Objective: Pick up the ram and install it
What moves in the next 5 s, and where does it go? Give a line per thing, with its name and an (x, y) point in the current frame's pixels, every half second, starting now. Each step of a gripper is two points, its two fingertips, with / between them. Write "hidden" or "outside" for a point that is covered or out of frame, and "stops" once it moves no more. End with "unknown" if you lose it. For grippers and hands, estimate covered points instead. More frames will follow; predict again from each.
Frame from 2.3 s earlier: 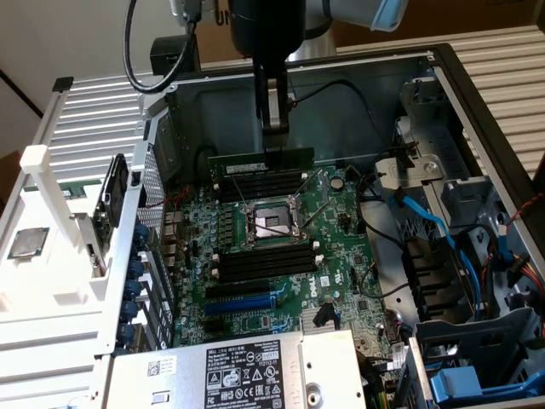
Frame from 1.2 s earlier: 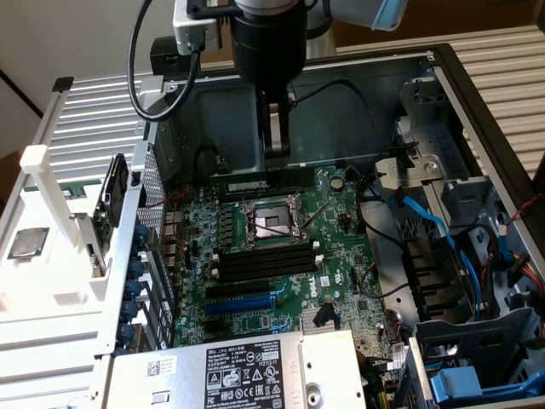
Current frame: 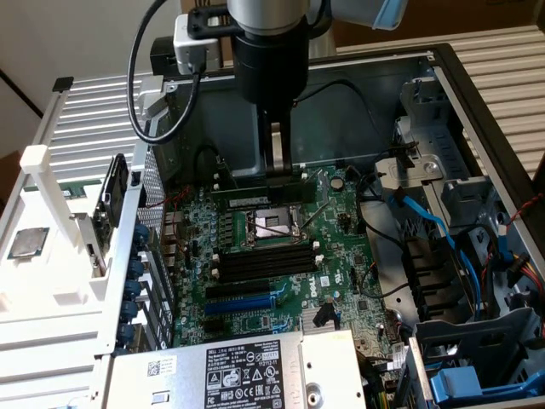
green RAM stick: (264, 197) (265, 204) (266, 210) (266, 216) (267, 220) (268, 224) (268, 227) (268, 228) (268, 230) (269, 236) (269, 239)
black robot gripper: (278, 203)/(277, 198) (278, 210)/(277, 205) (279, 217)/(278, 212) (279, 223)/(278, 218) (280, 227)/(279, 221) (281, 230)/(280, 225) (281, 233)/(280, 228) (281, 234)/(281, 229) (282, 236)/(281, 231) (282, 242)/(281, 237) (282, 245)/(281, 240)

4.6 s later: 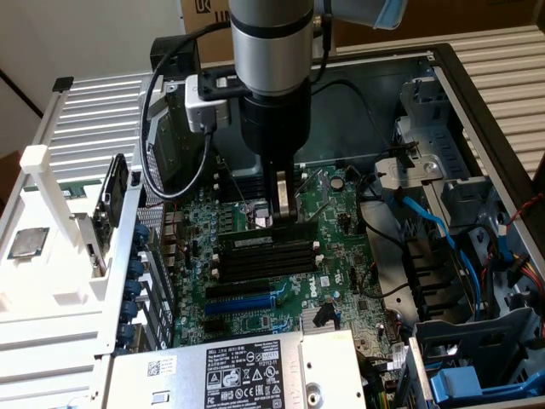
green RAM stick: (269, 237) (269, 240) (269, 243) (268, 246) stops

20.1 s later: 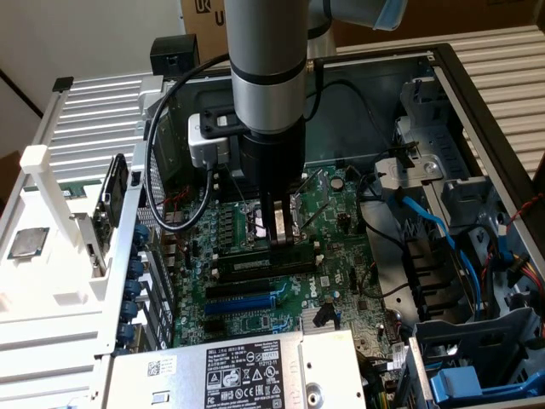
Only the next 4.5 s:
black robot gripper: (279, 264)/(278, 259) (279, 264)/(278, 259) (279, 267)/(278, 256) (279, 268)/(278, 254) (279, 268)/(278, 254) (279, 265)/(277, 250) (278, 261)/(277, 247) (278, 258)/(276, 245) (278, 255)/(276, 244) (278, 253)/(276, 243)

